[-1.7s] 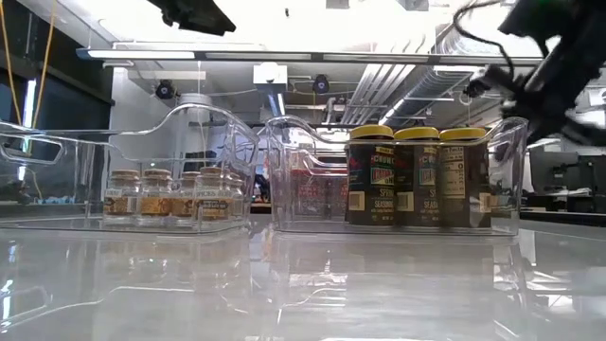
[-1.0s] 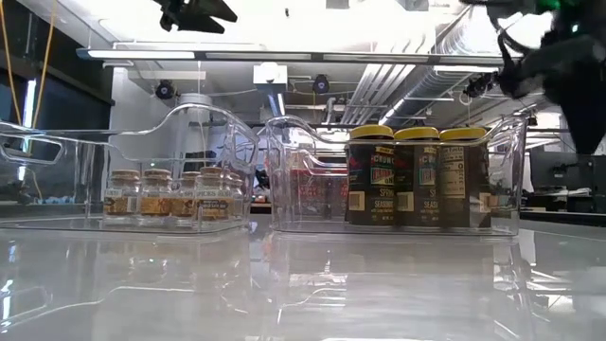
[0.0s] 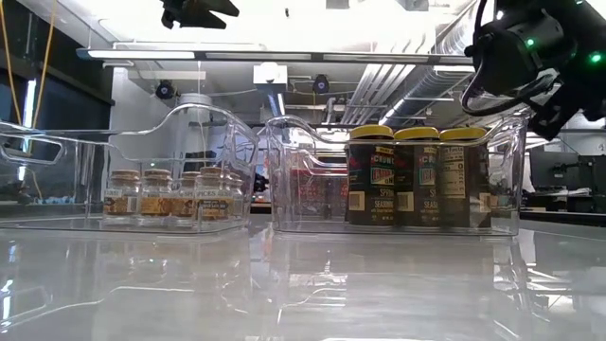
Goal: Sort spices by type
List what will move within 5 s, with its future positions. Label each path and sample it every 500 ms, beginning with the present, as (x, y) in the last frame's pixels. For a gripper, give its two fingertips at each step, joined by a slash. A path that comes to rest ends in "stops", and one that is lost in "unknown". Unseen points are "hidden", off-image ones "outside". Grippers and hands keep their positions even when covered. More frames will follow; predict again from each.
cork-lidded Spanish saffron jar: hidden hidden hidden hidden (204, 201) (198, 201) (190, 201) (186, 201) (186, 201) (185, 200) (180, 198)
robot's left gripper: (228, 26)/(239, 15) (228, 26)/(239, 15) (224, 37)/(235, 27) (225, 35)/(233, 29) (221, 43)/(230, 35) (212, 10)/outside (184, 33)/outside (222, 122)/(145, 119) (218, 138)/(132, 149) (221, 195)/(139, 209) (211, 198)/(155, 208)
robot's right gripper: outside outside outside outside (251, 171)/(251, 171) (322, 7)/(322, 7) outside outside outside outside outside

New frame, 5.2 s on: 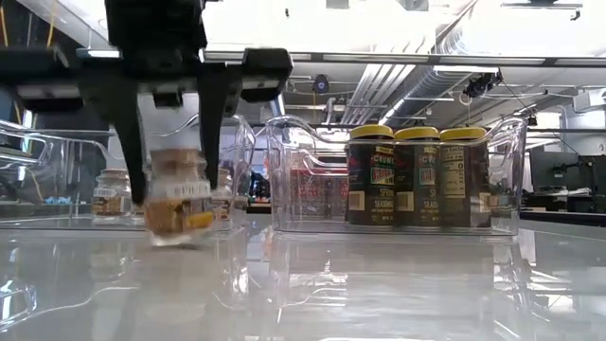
cork-lidded Spanish saffron jar: (178, 197) (163, 0) (147, 105) (166, 167) (174, 183) (175, 184) (176, 188) (177, 193) (177, 198) stops
robot's left gripper: (200, 188)/(159, 194) outside (149, 111)/(138, 103) (173, 170)/(161, 170) (183, 182)/(168, 184) (182, 182)/(163, 186) (186, 181)/(163, 186) (188, 151)/(161, 150) (190, 98)/(165, 83) outside (146, 10)/outside
robot's right gripper: outside (399, 12)/(399, 12) (355, 47)/(355, 47) (343, 14)/(343, 14) (341, 12)/(341, 12) (342, 11)/(342, 11) (336, 5)/(336, 5) outside outside outside outside

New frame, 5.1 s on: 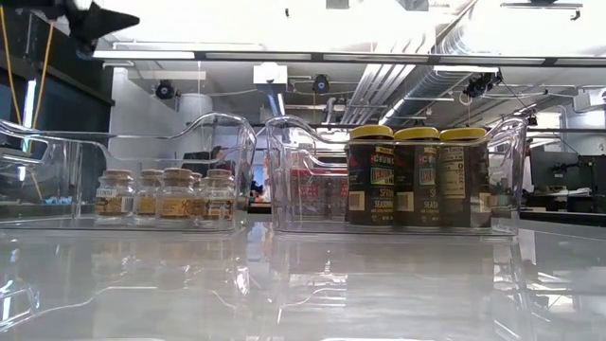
robot's left gripper: (140, 18)/outside (139, 18)/outside (154, 50)/(136, 15) (160, 89)/(157, 63) (160, 89)/(157, 62) (160, 89)/(157, 63) (160, 92)/(157, 66) (159, 96)/(157, 71) (160, 100)/(161, 76) (160, 103)/(163, 81) (160, 103)/(163, 82)
robot's right gripper: outside outside outside outside outside (459, 47)/(459, 47) (480, 140)/(480, 140) (481, 115)/(481, 115) (463, 86)/(463, 86) (460, 94)/(460, 94) (459, 97)/(459, 97)

